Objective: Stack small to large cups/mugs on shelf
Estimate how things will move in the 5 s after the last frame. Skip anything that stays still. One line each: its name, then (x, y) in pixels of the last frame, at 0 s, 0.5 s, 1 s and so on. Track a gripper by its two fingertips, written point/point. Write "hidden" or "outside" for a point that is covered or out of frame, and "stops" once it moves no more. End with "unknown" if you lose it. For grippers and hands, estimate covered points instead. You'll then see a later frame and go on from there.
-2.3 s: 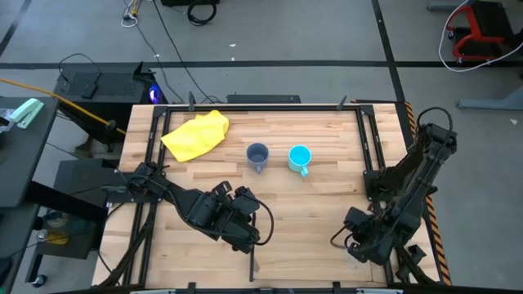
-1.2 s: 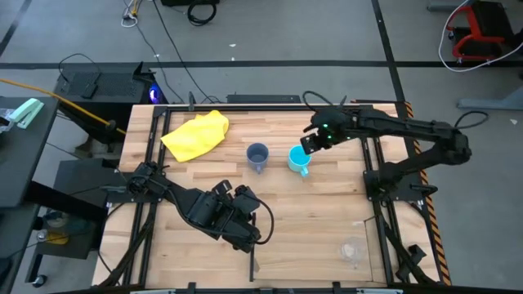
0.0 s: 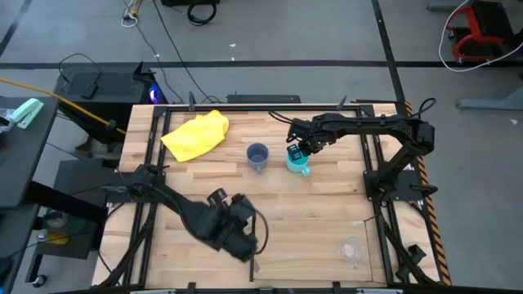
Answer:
turquoise mug: (297, 162) (297, 166) (297, 170) (302, 186) (308, 203) (314, 219) (315, 244) (315, 248) stops
robot's left gripper: (243, 214)/(243, 215) (238, 212)/(238, 212) (238, 170)/(238, 170) (234, 141)/(235, 142) (230, 126)/(232, 128) (230, 125)/(233, 127) (228, 121)/(231, 124) (231, 121)/(234, 124) (232, 121)/(235, 123) (233, 121)/(235, 123) (229, 132)/(233, 136)
robot's right gripper: (304, 152)/(307, 150) (305, 153)/(305, 152) (307, 161)/(307, 161) (321, 169)/(322, 169) (321, 190)/(321, 189) (329, 214)/(329, 214) (328, 240)/(328, 240) (333, 244)/(333, 244) (327, 248)/(327, 248) stops

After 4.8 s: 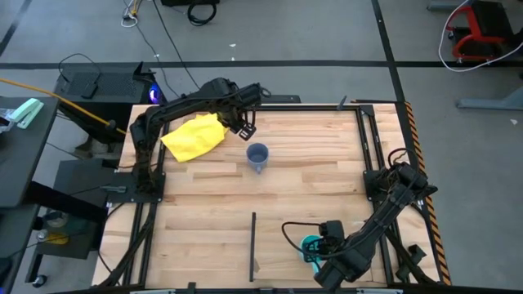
gray-blue mug: (257, 157) (257, 157) (258, 157) (259, 158) (260, 160) (263, 170) (266, 179) (272, 191) (283, 212) (280, 239) (278, 243)
robot's left gripper: (233, 125)/(237, 128) (238, 140)/(243, 144) (248, 139)/(254, 143) (249, 147)/(255, 151) (254, 148)/(255, 148) (256, 153)/(256, 153) (265, 159)/(265, 159) (263, 179)/(264, 179) (274, 198)/(275, 199) (274, 227)/(275, 227) (270, 229)/(270, 229)
robot's right gripper: (324, 247)/(328, 247) (329, 245)/(334, 245) (333, 232)/(337, 231) (332, 231)/(337, 230) (332, 231)/(337, 230) (333, 231)/(336, 230) (334, 215)/(334, 214) (350, 185)/(350, 185) (348, 176)/(349, 176) (346, 175)/(346, 175) (342, 179)/(342, 179)

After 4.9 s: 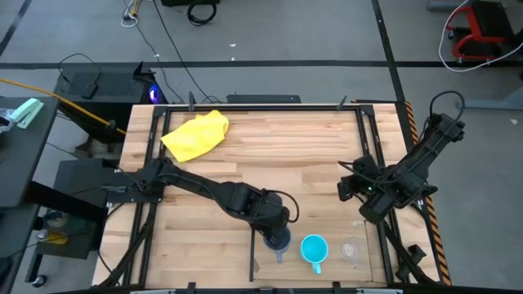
robot's left gripper: (269, 228)/(270, 228) (272, 233)/(272, 233) (270, 232)/(270, 232) (265, 230)/(265, 231) (266, 232)/(266, 233) (269, 234)/(269, 234) (270, 234)/(270, 235) (271, 235)/(273, 236) (271, 235)/(274, 238) (272, 235)/(275, 239) (281, 225)/(285, 229)
robot's right gripper: (342, 179)/(343, 178) (340, 178)/(341, 178) (334, 184)/(334, 184) (323, 214)/(323, 214) (304, 227)/(305, 225) (300, 235)/(302, 232) (294, 238)/(295, 234) stops

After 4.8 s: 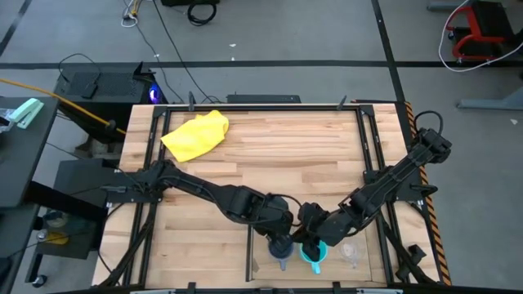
robot's left gripper: (276, 232)/(279, 236) (268, 196)/(270, 199) (236, 168)/(237, 168) (222, 189)/(223, 190) (223, 200)/(224, 200) (226, 198)/(226, 198) (226, 197)/(227, 198) (226, 196)/(227, 196) (227, 195)/(228, 195) (227, 192)/(229, 193) (237, 178)/(238, 179)
robot's right gripper: (291, 239)/(292, 236) (297, 238)/(297, 235) (293, 228)/(293, 224) (292, 231)/(292, 228) (286, 223)/(286, 219) (287, 232)/(287, 228) (290, 238)/(290, 234) (294, 224)/(295, 220) (324, 225)/(325, 221) (349, 223)/(351, 219) (344, 211)/(344, 207)

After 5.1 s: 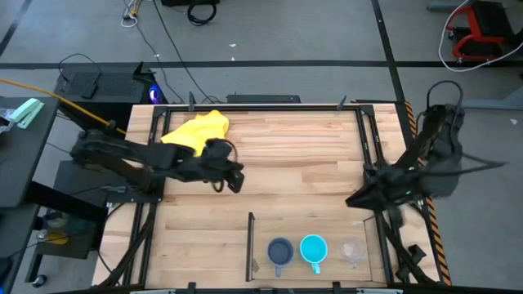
robot's left gripper: (242, 170)/(243, 170) (238, 166)/(238, 166) (234, 192)/(234, 194) (215, 169)/(213, 171) (195, 138)/(194, 140) (177, 144)/(176, 145) (180, 150)/(179, 151) (196, 155)/(195, 156) (204, 164)/(204, 165) stops
robot's right gripper: (346, 206)/(345, 204) (372, 197)/(371, 196) (477, 233)/(474, 232) (446, 179)/(443, 178) (454, 144)/(452, 143) (432, 160)/(430, 160) (401, 183)/(399, 183) (373, 205)/(372, 204) (349, 215)/(348, 214) stops

